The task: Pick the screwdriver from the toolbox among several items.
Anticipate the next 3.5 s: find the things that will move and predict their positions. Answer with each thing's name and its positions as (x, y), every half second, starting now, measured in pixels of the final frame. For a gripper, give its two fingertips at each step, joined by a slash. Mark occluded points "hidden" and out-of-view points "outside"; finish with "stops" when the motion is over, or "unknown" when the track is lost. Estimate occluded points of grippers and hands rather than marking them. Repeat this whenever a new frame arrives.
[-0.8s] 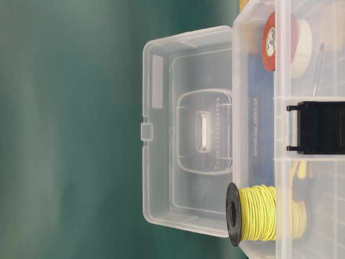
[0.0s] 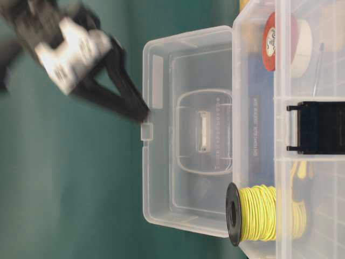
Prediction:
yellow and black screwdriver: (307, 142) (307, 142) (306, 142) (246, 133) (176, 131) hidden hidden hidden
black and white robot gripper: (145, 121)/(149, 112) (267, 165)/(255, 145) (309, 173)/(301, 152) (247, 153)/(245, 138) (184, 148)/(183, 141) outside outside (201, 138)/(201, 133)

